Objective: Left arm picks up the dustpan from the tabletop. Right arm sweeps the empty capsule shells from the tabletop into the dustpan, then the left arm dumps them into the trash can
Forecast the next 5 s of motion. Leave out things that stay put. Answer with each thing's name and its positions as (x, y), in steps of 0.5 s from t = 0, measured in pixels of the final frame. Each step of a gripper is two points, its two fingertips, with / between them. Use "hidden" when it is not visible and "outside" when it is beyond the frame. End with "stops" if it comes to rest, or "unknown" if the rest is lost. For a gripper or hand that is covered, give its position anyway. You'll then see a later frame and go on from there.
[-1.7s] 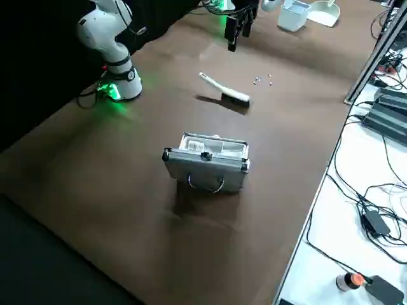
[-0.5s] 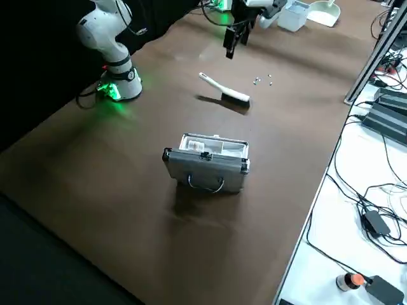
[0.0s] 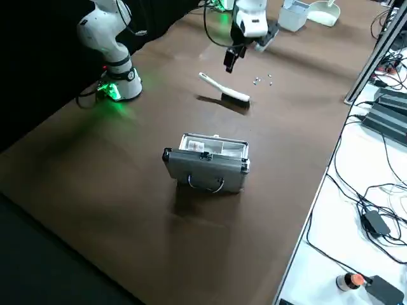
left gripper: (228, 72)/(241, 57) (225, 75)/(237, 61) (222, 78)/(233, 65) (219, 82)/(229, 69) (219, 88)/(228, 75) (218, 89)/(227, 76) (218, 90)/(226, 77) (216, 89)/(225, 76) (215, 88)/(224, 76) (213, 87)/(222, 75) (211, 89)/(221, 76)

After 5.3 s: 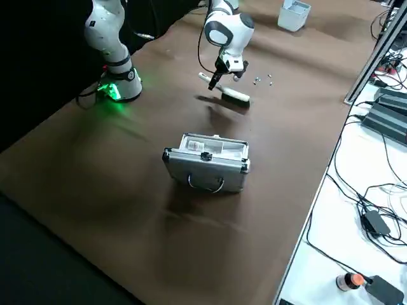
white brush with black bristles: (228, 92) (228, 92) (228, 92) (228, 92) (228, 92) (228, 92) (228, 91) (228, 90) (234, 86) (242, 80) (248, 80)
pale green dustpan: hidden hidden hidden (316, 1) (305, 18) (293, 36) (289, 42) (286, 48) (282, 53) (278, 59) (275, 61)
left gripper: (210, 90)/(219, 77) (210, 88)/(219, 77) (210, 88)/(217, 79) (210, 87)/(215, 81) (211, 87)/(215, 82) (211, 86)/(214, 82) (211, 86)/(214, 82) (211, 86)/(214, 81) (216, 81)/(220, 76) (223, 75)/(227, 70) (231, 73)/(234, 68)
right gripper: outside outside outside outside outside (305, 18)/(311, 20) (301, 22)/(307, 25) (297, 27)/(303, 30) (293, 33)/(299, 35) (290, 38)/(296, 41) (287, 42)/(293, 44)

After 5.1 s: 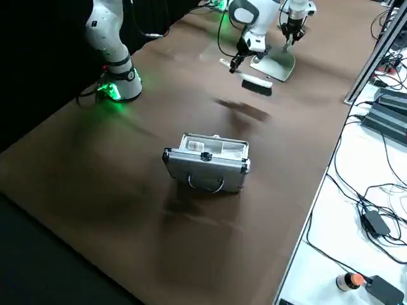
white brush with black bristles: (249, 79) (251, 79) (253, 79) (254, 81) (256, 82) (256, 82) (255, 80) (255, 74) (256, 71) (257, 68) (259, 65)
left gripper: (231, 72)/(235, 67) (235, 71)/(238, 67) (237, 71)/(241, 67) (239, 73)/(243, 68) (240, 74)/(244, 70) (241, 74)/(244, 70) (240, 72)/(244, 68) (240, 66)/(244, 62) (241, 64)/(245, 60) (242, 62)/(246, 57) (244, 59)/(248, 54)

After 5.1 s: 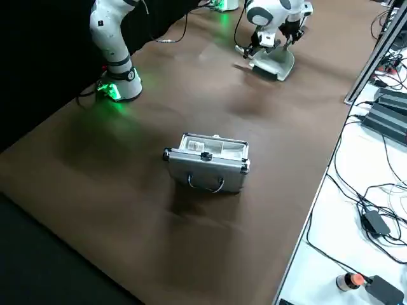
white brush with black bristles: (259, 64) (262, 61) (265, 57) (267, 54) (269, 56) (273, 55) (280, 51) (280, 54) (267, 70) (247, 72) (228, 75)
pale green dustpan: (274, 62) (274, 62) (274, 62) (274, 62) (275, 61) (279, 58) (284, 53) (294, 43) (310, 25) (322, 13) (334, 2)
left gripper: (245, 58)/(249, 53) (247, 55)/(251, 50) (250, 51)/(253, 47) (252, 48)/(256, 44) (254, 49)/(258, 44) (257, 47)/(261, 42) (262, 41)/(266, 37) (261, 43)/(265, 39) (248, 58)/(253, 54) (229, 62)/(234, 57) (210, 65)/(215, 61)
right gripper: (286, 42)/(293, 44) (286, 42)/(293, 44) (286, 42)/(293, 44) (286, 42)/(293, 44) (287, 42)/(294, 44) (290, 40)/(297, 43) (295, 38)/(301, 40) (303, 31)/(309, 34) (315, 17)/(322, 19) outside outside

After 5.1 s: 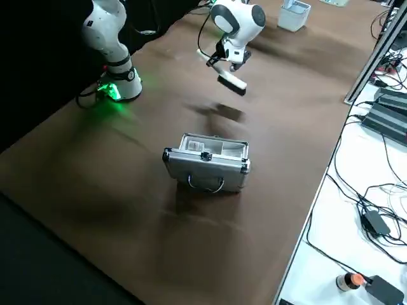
white brush with black bristles: (225, 75) (218, 83) (217, 87) (216, 90) stops
left gripper: (208, 65)/(212, 61) (201, 74)/(205, 69) (200, 78)/(204, 74) (199, 83)/(204, 78) (199, 85)/(204, 80) (199, 85)/(204, 80) (200, 84)/(207, 77) (206, 81)/(213, 72) (214, 76)/(222, 65) (230, 66)/(240, 53) (246, 55)/(258, 41)

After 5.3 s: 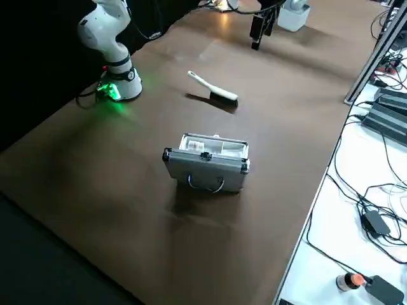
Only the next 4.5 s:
pale green dustpan: hidden hidden hidden hidden hidden hidden hidden (329, 1) (324, 4) (321, 6)
left gripper: (255, 50)/(268, 35) (247, 34)/(261, 20) (238, 29)/(254, 16) (229, 28)/(246, 15) (228, 28)/(245, 15) (227, 28)/(244, 15) (224, 29)/(241, 16) (223, 30)/(239, 16) (228, 30)/(244, 15) (231, 30)/(247, 15)

